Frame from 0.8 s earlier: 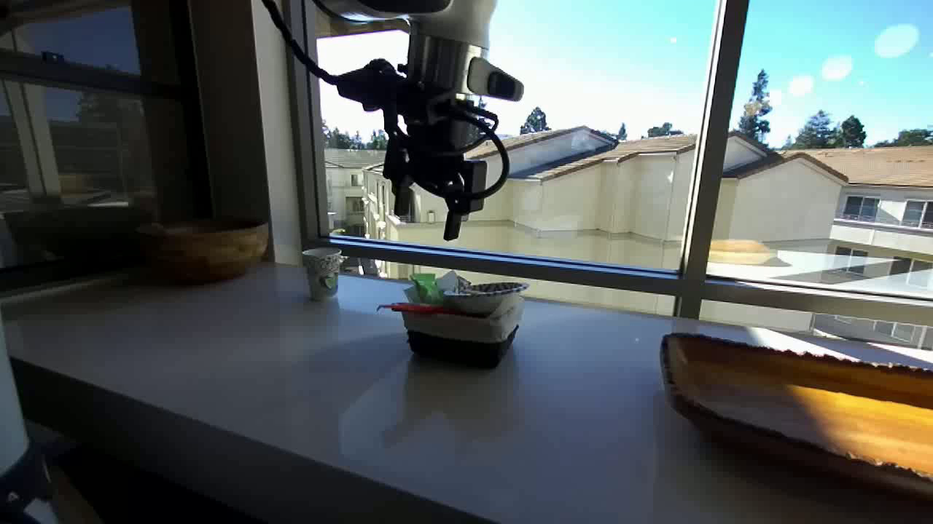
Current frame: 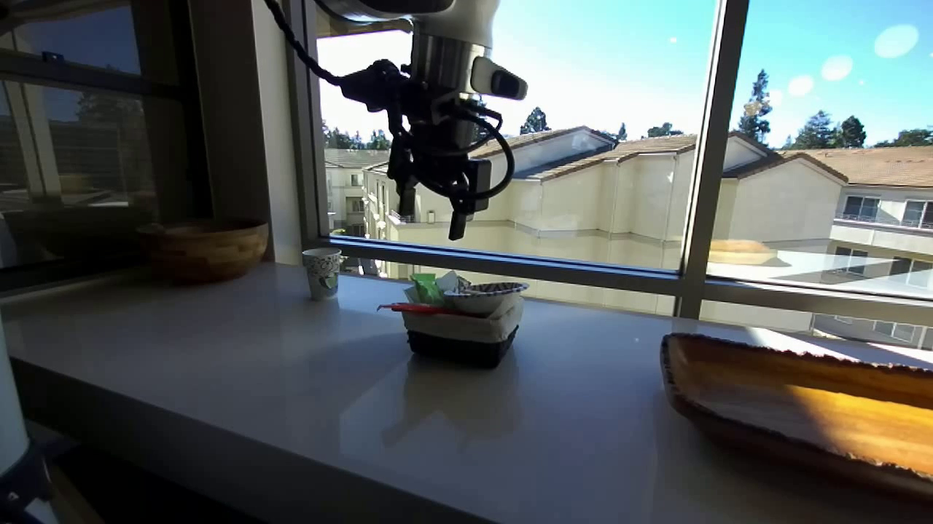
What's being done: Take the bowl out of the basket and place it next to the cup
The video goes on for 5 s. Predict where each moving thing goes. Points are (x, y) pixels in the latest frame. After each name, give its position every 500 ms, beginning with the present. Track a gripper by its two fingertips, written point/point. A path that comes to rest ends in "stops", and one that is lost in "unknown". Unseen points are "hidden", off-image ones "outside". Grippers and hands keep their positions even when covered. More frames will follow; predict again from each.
patterned paper bowl: (483, 297) (483, 297) (483, 297) (483, 297) (483, 297) (482, 297) (479, 297) (476, 296) (465, 245) (461, 254) (450, 252)
gripper: (455, 238)/(408, 217) (492, 246)/(445, 222) (520, 262)/(474, 236) (540, 291)/(496, 262) (531, 307)/(491, 278) (522, 308)/(501, 292) (520, 304)/(505, 292) (510, 302)/(505, 297) (493, 259)/(492, 258) (491, 276)/(490, 276) (483, 267)/(482, 266)

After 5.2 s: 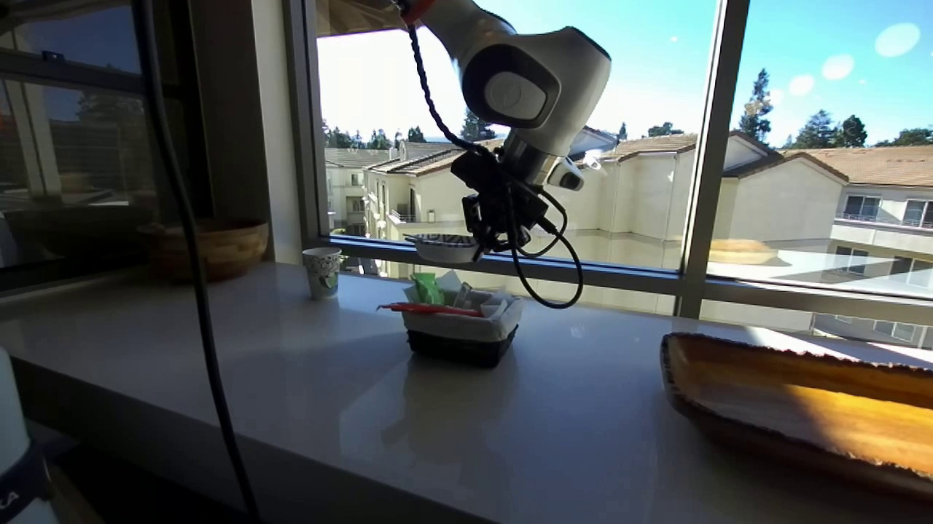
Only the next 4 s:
patterned paper bowl: (443, 247) (407, 246) (367, 254) (351, 270) (351, 289) (350, 306) stops
gripper: (475, 260)/(474, 260) (439, 256)/(438, 256) (398, 263)/(398, 263) (384, 276)/(383, 276) (374, 297)/(374, 297) (383, 305)/(376, 302) (395, 297)/(365, 285) (414, 263)/(373, 251) (428, 224)/(389, 211)

